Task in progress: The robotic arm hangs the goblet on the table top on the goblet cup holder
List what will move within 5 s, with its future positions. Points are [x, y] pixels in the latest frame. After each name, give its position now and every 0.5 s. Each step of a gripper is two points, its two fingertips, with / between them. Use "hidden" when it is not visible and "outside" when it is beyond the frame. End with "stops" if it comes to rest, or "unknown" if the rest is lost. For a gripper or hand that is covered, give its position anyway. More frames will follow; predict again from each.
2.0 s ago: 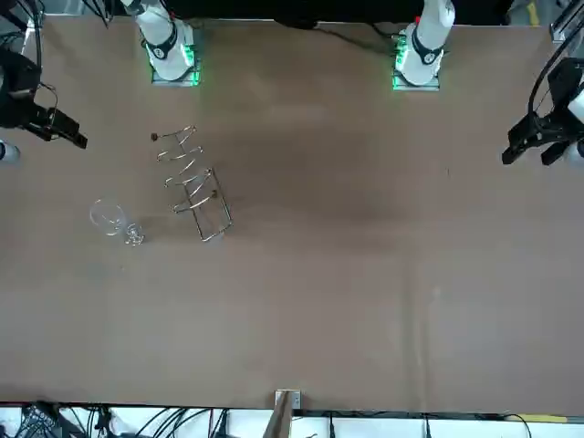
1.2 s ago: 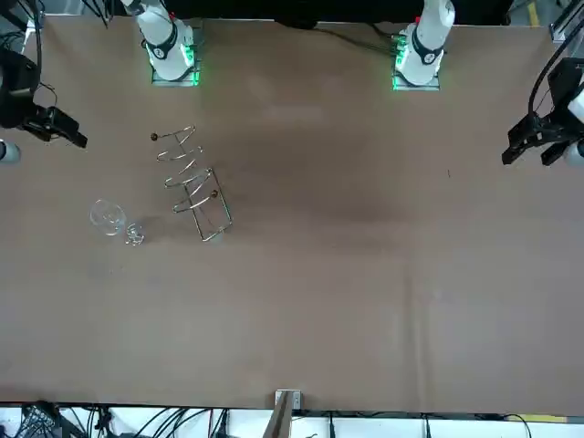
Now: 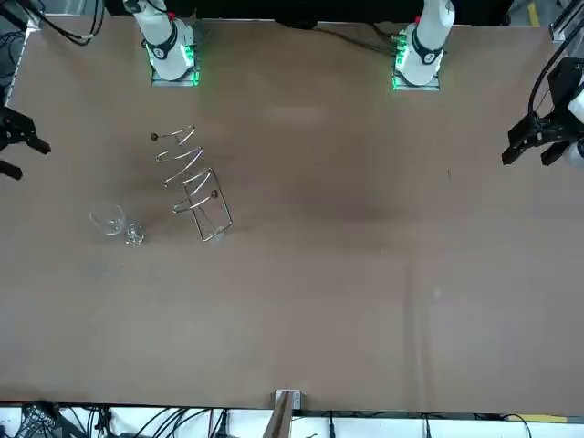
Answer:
left gripper: [49, 151]/[21, 176] [56, 168]/[39, 203] [68, 194]/[58, 228] [83, 218]/[74, 249] [97, 226]/[89, 257] [107, 224]/[101, 254] [117, 220]/[110, 250] [123, 221]/[117, 252] [127, 223]/[121, 252] [131, 224]/[125, 253] [133, 224]/[128, 255]

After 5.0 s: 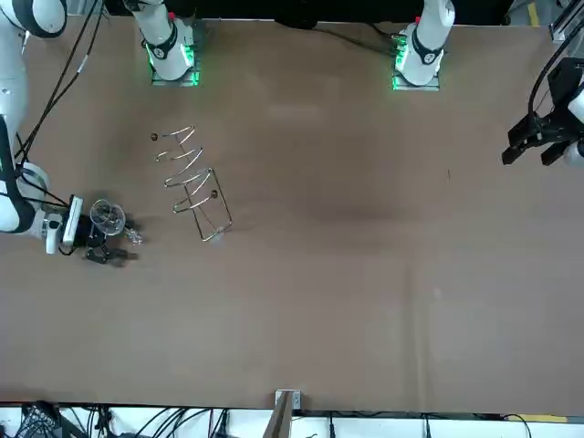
clear glass goblet: [115, 222] [115, 222] [115, 224] [115, 226] [114, 228] [112, 229] [110, 230] [102, 233] [82, 235] [69, 246] [69, 264]
left gripper: [133, 224]/[128, 255] [134, 225]/[129, 255] [137, 231]/[133, 254] [136, 236]/[133, 252] [136, 242]/[134, 249] [134, 242]/[132, 249] [132, 242]/[130, 248] [123, 245]/[121, 251] [99, 250]/[97, 257] [75, 263]/[75, 269] [62, 269]/[60, 277]

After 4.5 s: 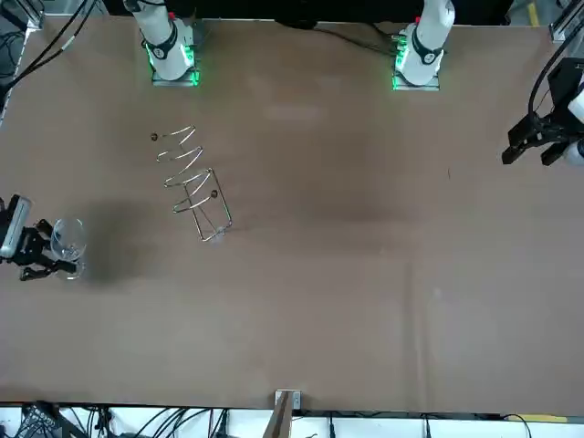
clear glass goblet: [69, 246] [69, 264] [69, 282] [71, 279] [73, 270] [84, 255] [99, 235] [101, 224] [105, 219] [121, 217] [131, 215]
left gripper: [75, 263]/[75, 269] [62, 269]/[60, 277] [49, 276]/[45, 285] [48, 264]/[43, 274] [52, 246]/[46, 255] [66, 225]/[60, 233] [84, 200]/[80, 206] [90, 188]/[89, 193] [105, 190]/[103, 195] [121, 188]/[120, 194] [133, 189]/[130, 196]

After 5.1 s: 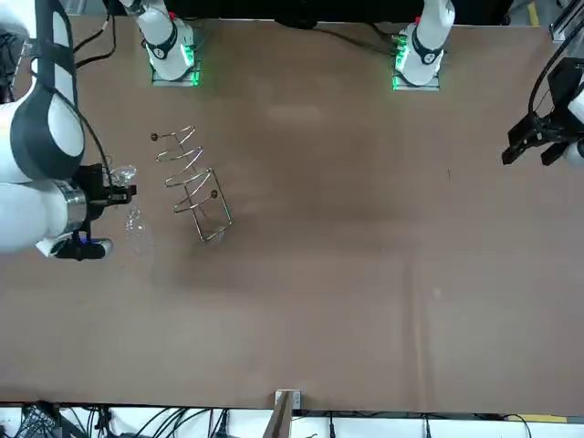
clear glass goblet: [133, 214] [143, 216] [153, 217] [161, 217] [166, 218] [172, 221] [175, 221] [175, 222] [173, 225] stops
left gripper: [136, 189]/[133, 196] [146, 191]/[144, 198] [157, 193]/[154, 200] [166, 194]/[163, 201] [172, 196]/[169, 203] [177, 198]/[174, 206] [181, 198]/[178, 205] [182, 199]/[179, 206] [180, 204]/[177, 211] [180, 207]/[178, 214] [183, 208]/[180, 214]

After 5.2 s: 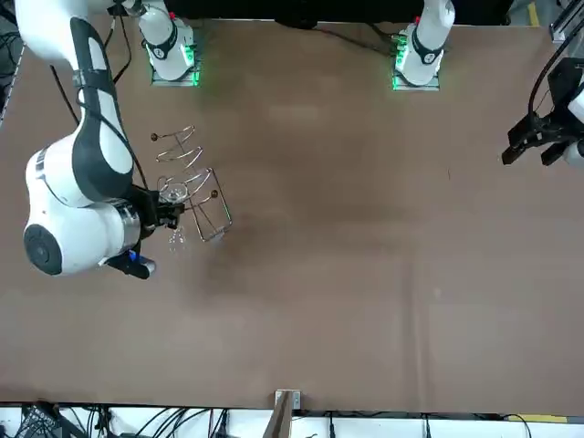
clear glass goblet: [178, 226] [182, 224] [176, 222] [177, 217] [179, 213] [183, 207] [183, 204] [187, 202] [191, 200] stops
left gripper: [184, 207]/[182, 214] [187, 205]/[184, 212] [183, 201]/[180, 207] [183, 197]/[180, 203] [185, 195]/[182, 201] [188, 189]/[185, 195] [187, 187]/[184, 193] [190, 183]/[187, 190] [195, 183]/[192, 189] [198, 184]/[196, 190] [200, 184]/[197, 191]

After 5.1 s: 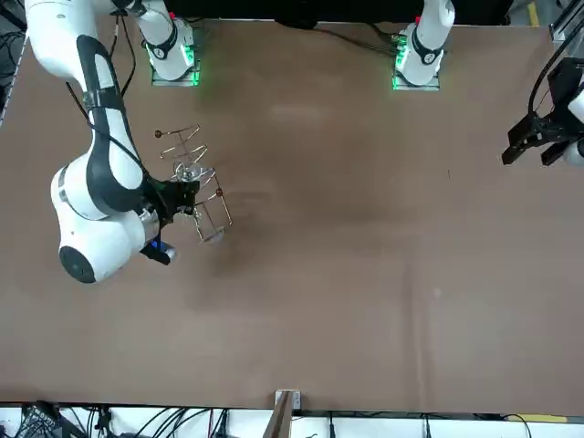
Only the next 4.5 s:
left gripper: [200, 184]/[197, 191] [196, 183]/[200, 190] [179, 182]/[203, 193] [172, 184]/[195, 196] [160, 188]/[184, 200] [145, 197]/[166, 207] [121, 217]/[133, 226] [92, 232]/[97, 241] [56, 223]/[63, 236] [47, 199]/[55, 212]

